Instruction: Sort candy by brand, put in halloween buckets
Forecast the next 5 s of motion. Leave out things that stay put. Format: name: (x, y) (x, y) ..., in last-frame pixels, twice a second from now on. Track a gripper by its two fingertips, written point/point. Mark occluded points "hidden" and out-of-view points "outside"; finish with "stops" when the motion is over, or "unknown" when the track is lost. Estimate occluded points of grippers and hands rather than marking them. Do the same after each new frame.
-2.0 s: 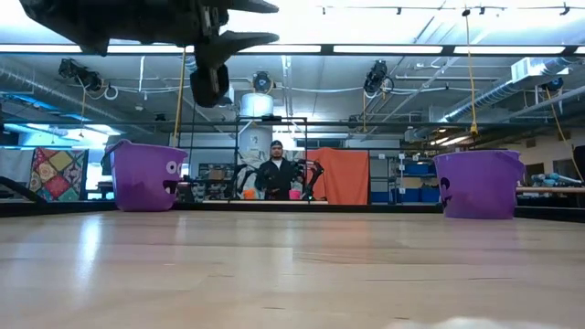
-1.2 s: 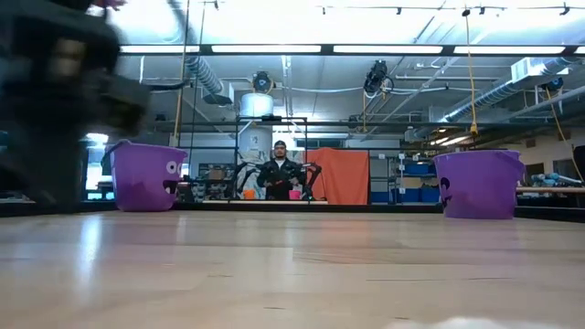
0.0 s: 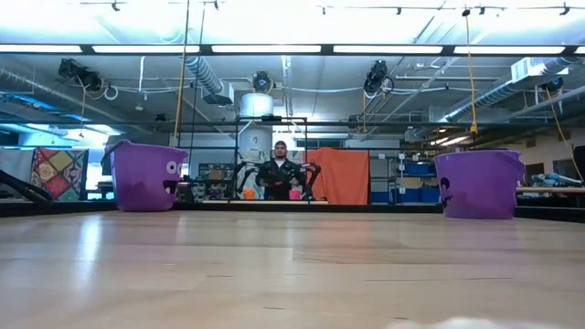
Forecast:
cream and red candy packet: hidden hidden hidden hidden hidden hidden (174, 230) (173, 230) (168, 231) (201, 181) (292, 27)
robot's left gripper: outside outside outside outside outside outside (185, 53)/(185, 52) (157, 122)/(145, 108) (165, 252)/(124, 254) (209, 191)/(208, 188) outside
robot's right gripper: outside outside outside outside outside outside outside outside/(420, 0) outside outside outside

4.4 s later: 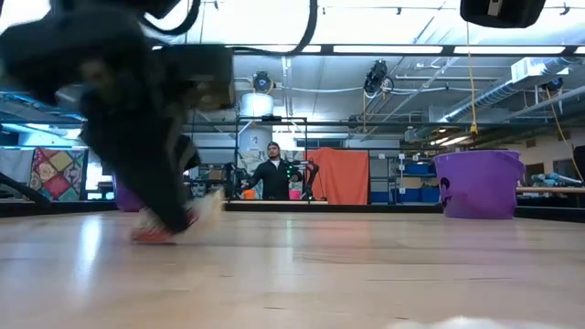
cream and red candy packet: (178, 219) (292, 27) hidden hidden hidden hidden hidden hidden hidden hidden hidden
robot's left gripper: (182, 235)/(177, 232) (298, 36)/(299, 26) outside outside outside outside outside outside (327, 43)/outside (238, 13)/outside (172, 143)/outside

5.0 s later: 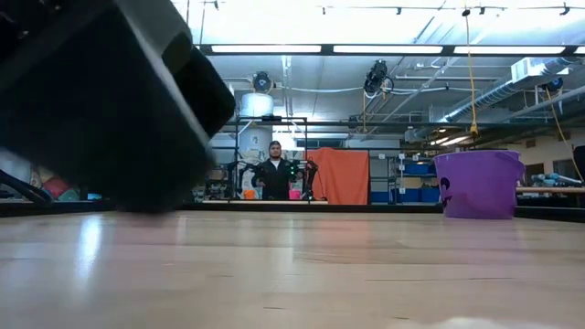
white candy packet: (466, 324) (466, 324) (466, 324) (450, 316) (433, 307) hidden hidden hidden hidden hidden hidden
robot's left gripper: (172, 143)/outside (238, 207)/(131, 103) (231, 248)/(165, 208) outside outside (424, 21)/(424, 20) outside outside outside outside outside

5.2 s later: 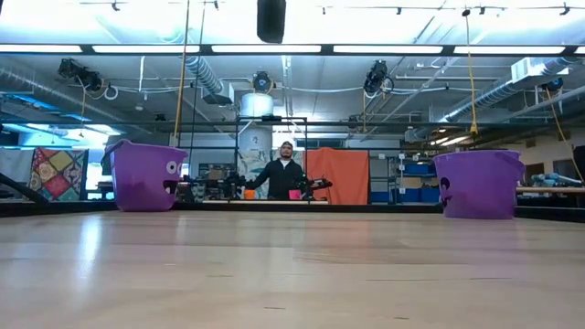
robot's left gripper: outside outside outside outside (346, 3)/outside (304, 63)/(319, 14) (327, 23)/outside outside outside outside (171, 23)/(171, 23)

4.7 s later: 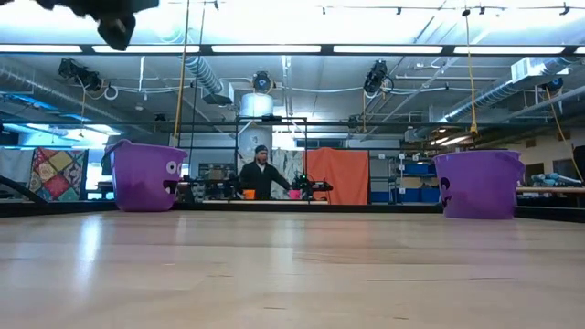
robot's left gripper: (158, 0)/(158, 0) (172, 26)/(172, 26) (180, 47)/(180, 47) (174, 48)/(174, 48) (147, 41)/(147, 41) (144, 40)/(144, 40) (157, 59)/(157, 58) (158, 67)/(158, 67) stops
robot's right gripper: outside outside (431, 7)/(431, 8) (434, 44)/(434, 44) (450, 55)/(449, 56) (467, 35)/(466, 36) (470, 45)/(469, 46) (463, 85)/(462, 86) (468, 96)/(468, 97) (458, 74)/(458, 74) (461, 65)/(460, 65)

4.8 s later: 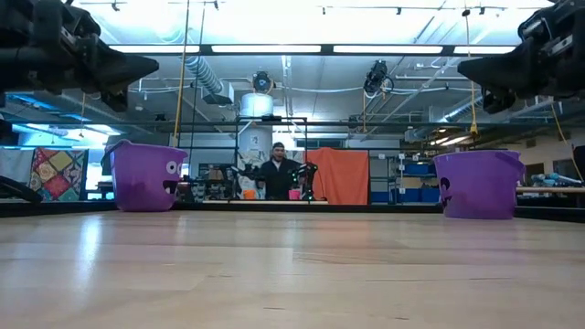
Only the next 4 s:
robot's right gripper: (458, 70)/(457, 70) (466, 60)/(465, 61) (460, 68)/(458, 70) stops

